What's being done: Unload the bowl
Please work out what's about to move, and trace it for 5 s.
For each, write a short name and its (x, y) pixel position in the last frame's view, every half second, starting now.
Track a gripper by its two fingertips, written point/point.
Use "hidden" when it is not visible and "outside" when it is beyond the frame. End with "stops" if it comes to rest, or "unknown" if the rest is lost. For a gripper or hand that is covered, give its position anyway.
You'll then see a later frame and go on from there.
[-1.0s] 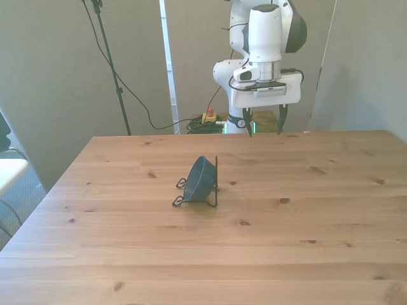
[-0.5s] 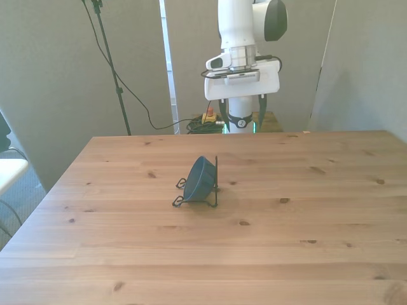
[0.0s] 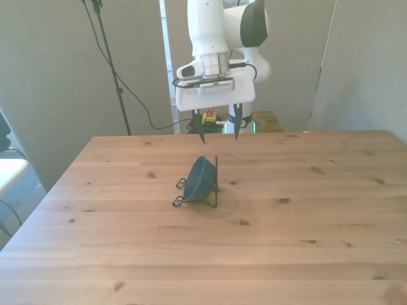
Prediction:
blue bowl: (200, 180) (200, 180) (200, 180) (200, 180) (200, 180) (200, 180) (199, 179) (197, 177) (185, 172) (180, 151) (202, 132)
gripper: (206, 141)/(235, 137) (195, 152)/(223, 146) (193, 151)/(222, 145) (196, 162)/(222, 153) (197, 171)/(224, 161) (201, 172)/(227, 161) (206, 169)/(218, 163) (213, 167)/(214, 167) (201, 164)/(201, 164) (192, 141)/(192, 141) (213, 118)/(213, 118)

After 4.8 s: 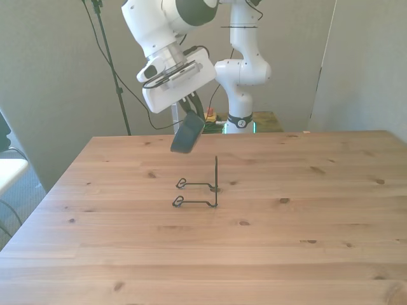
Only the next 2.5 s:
blue bowl: (188, 132) (222, 131) (221, 152) (219, 156) (217, 160) (216, 164)
gripper: (203, 124)/(203, 124) (231, 123)/(231, 123) (232, 145)/(232, 145) (233, 151)/(233, 151) (231, 153)/(235, 152) (212, 147)/(226, 146)

